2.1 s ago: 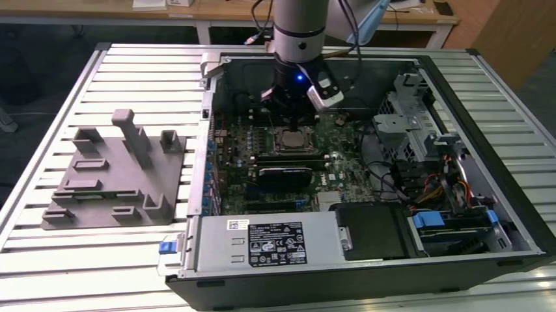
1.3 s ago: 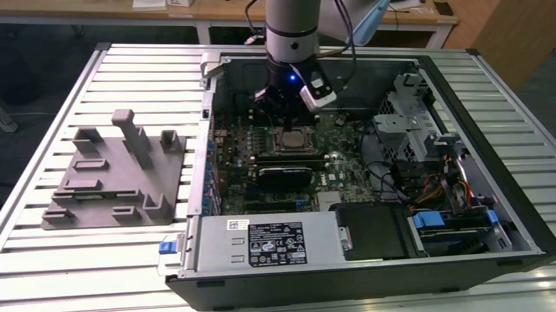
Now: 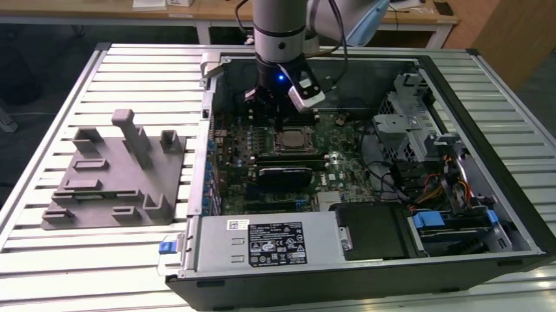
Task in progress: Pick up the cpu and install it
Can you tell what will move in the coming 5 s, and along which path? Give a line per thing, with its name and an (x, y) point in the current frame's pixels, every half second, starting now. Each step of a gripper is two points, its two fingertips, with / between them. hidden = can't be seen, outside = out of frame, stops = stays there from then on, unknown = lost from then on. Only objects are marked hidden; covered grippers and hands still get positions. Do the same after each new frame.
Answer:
gripper: (280, 133)/(280, 133) (277, 133)/(276, 133) (277, 132)/(276, 132) (277, 130)/(276, 130) (273, 131)/(272, 131) (268, 131)/(268, 131) (266, 128)/(266, 128) (266, 125)/(265, 125) (265, 122)/(264, 122) stops

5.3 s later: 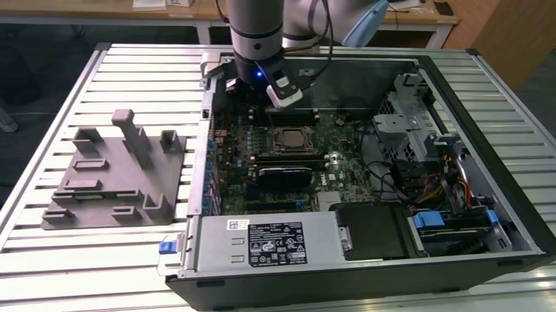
metal CPU socket lever: (270, 118) (278, 119) (286, 120) stops
gripper: (263, 119)/(263, 119) (268, 118)/(268, 118) (275, 118)/(275, 118) (280, 118)/(279, 118) (280, 118)/(279, 118) (280, 119)/(280, 119) (281, 119)/(280, 119) (283, 121)/(283, 121) (285, 122)/(285, 122) stops

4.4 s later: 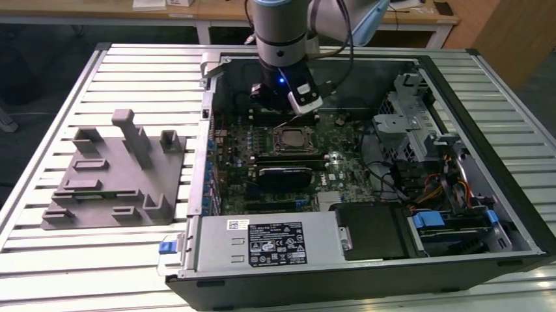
gripper: (286, 123)/(286, 123) (288, 123)/(288, 123) (290, 123)/(290, 123) (293, 123)/(292, 123) (293, 122)/(293, 122) (294, 122)/(294, 122) (295, 122)/(295, 122) stops

